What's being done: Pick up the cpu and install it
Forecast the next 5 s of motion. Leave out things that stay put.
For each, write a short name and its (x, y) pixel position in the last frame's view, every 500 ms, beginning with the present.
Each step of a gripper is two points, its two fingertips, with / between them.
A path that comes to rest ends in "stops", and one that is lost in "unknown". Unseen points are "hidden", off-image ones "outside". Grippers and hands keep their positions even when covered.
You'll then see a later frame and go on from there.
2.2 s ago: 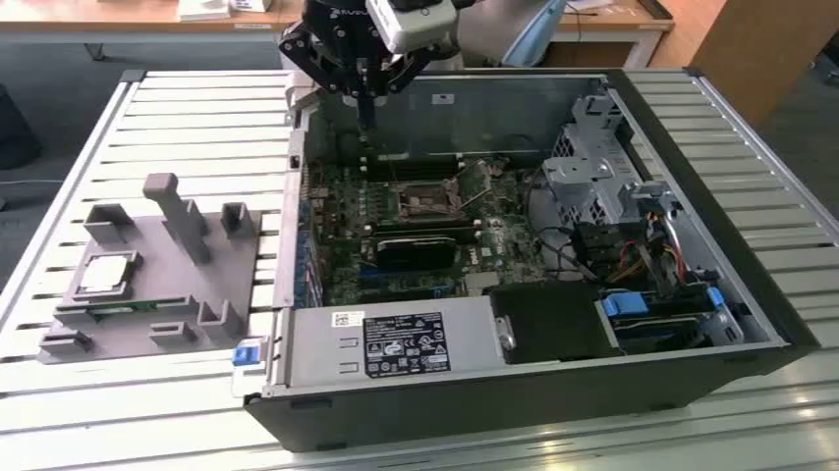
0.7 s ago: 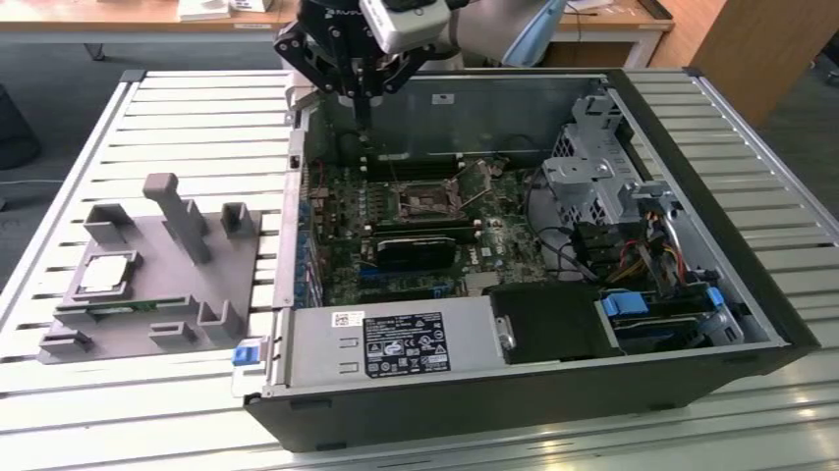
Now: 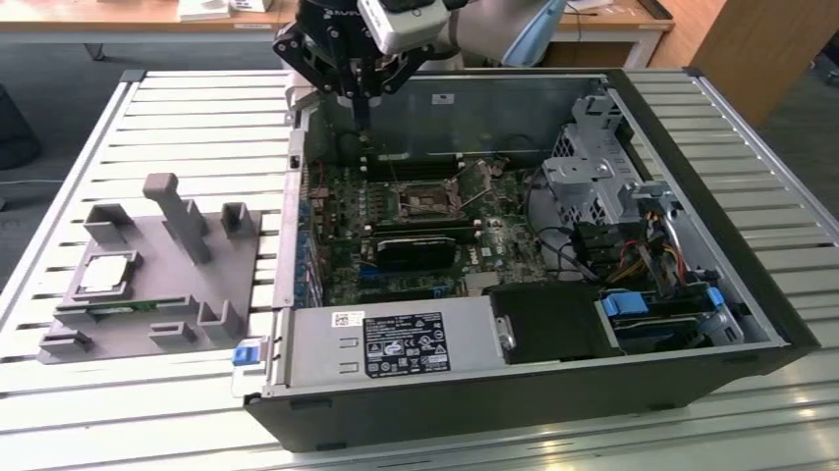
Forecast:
gripper: (364, 139)/(363, 139) (362, 139)/(361, 139) (360, 140)/(360, 140) (357, 140)/(356, 140) (355, 141)/(354, 141) (352, 141)/(352, 141) (350, 142)/(349, 142) (347, 142)/(346, 142) stops

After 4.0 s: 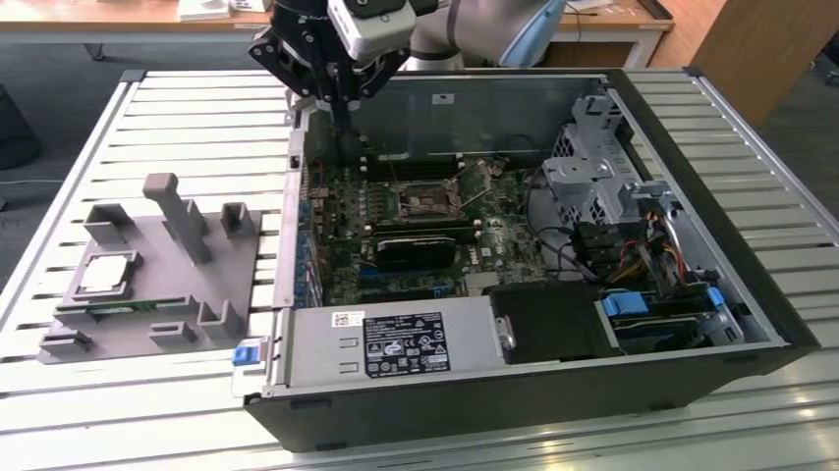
gripper: (344, 143)/(344, 143) (342, 143)/(341, 143) (340, 144)/(339, 144) (338, 144)/(338, 144) (336, 144)/(335, 144) (333, 145)/(333, 145) (330, 145)/(330, 145) (328, 146)/(327, 146) (326, 146)/(325, 146) stops

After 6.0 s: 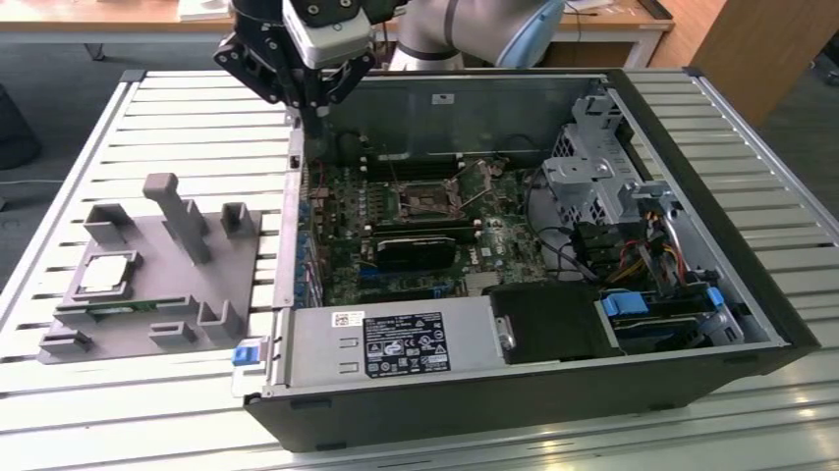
gripper: (316, 148)/(316, 148) (314, 149)/(313, 149) (311, 150)/(310, 150) (309, 150)/(308, 150) (307, 151)/(306, 151) (303, 151)/(303, 151) (300, 152)/(300, 152) (297, 152)/(297, 152) (294, 153)/(294, 153) (290, 154)/(290, 154) (287, 154)/(286, 154)

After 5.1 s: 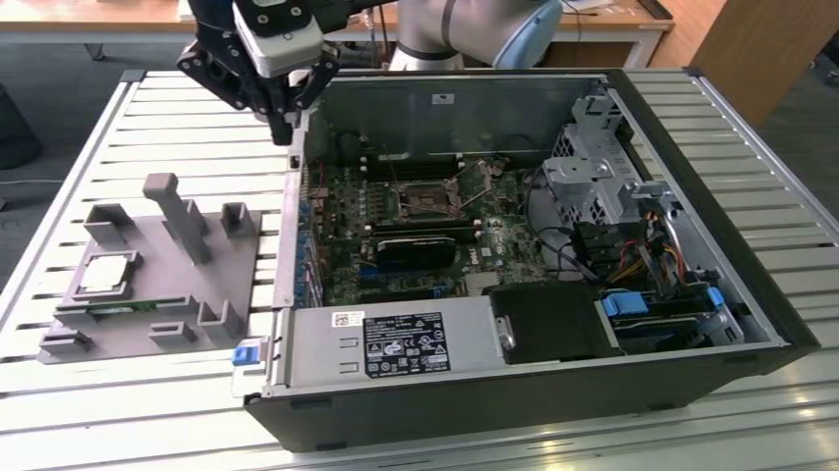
gripper: (286, 154)/(286, 154) (283, 155)/(282, 155) (278, 155)/(278, 155) (273, 156)/(273, 156) (268, 156)/(268, 156) (264, 157)/(263, 157) (260, 157)/(259, 157) (256, 158)/(256, 158) (253, 158)/(252, 158) (248, 159)/(247, 159) (244, 159)/(243, 159)

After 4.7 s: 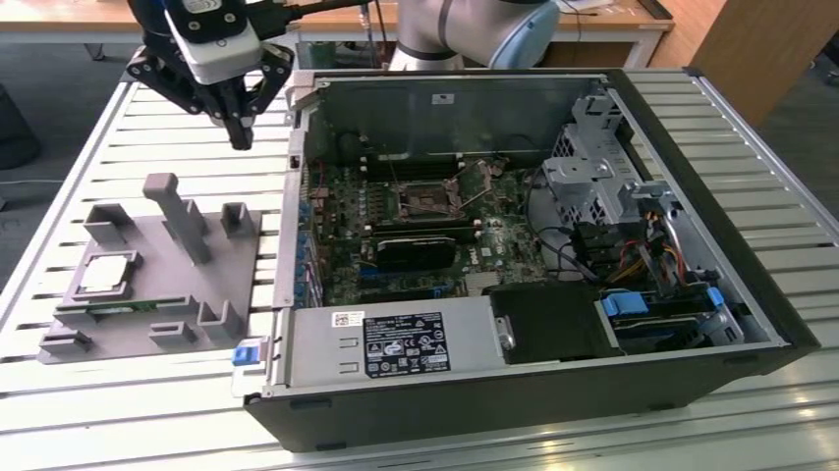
gripper: (246, 159)/(246, 159) (243, 160)/(242, 160) (239, 160)/(239, 160) (236, 161)/(235, 161) (230, 161)/(230, 161) (222, 162)/(222, 162) (212, 163)/(211, 163) (205, 164)/(204, 164) (197, 165)/(197, 165) (190, 165)/(190, 165) (184, 166)/(184, 166)

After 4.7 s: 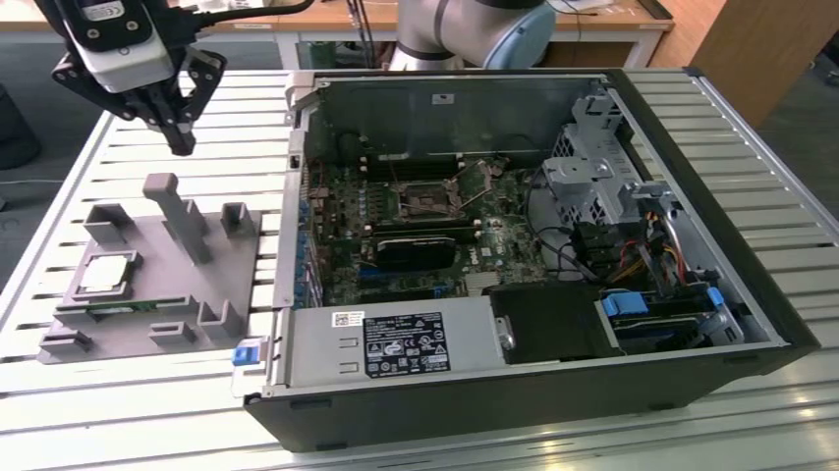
gripper: (188, 166)/(187, 166) (182, 166)/(182, 166) (177, 167)/(177, 167) (172, 167)/(171, 167) (166, 168)/(166, 168) (161, 169)/(161, 169) (156, 169)/(155, 169) (151, 170)/(150, 170) (146, 170)/(145, 170) (141, 171)/(140, 171) (136, 171)/(135, 171)

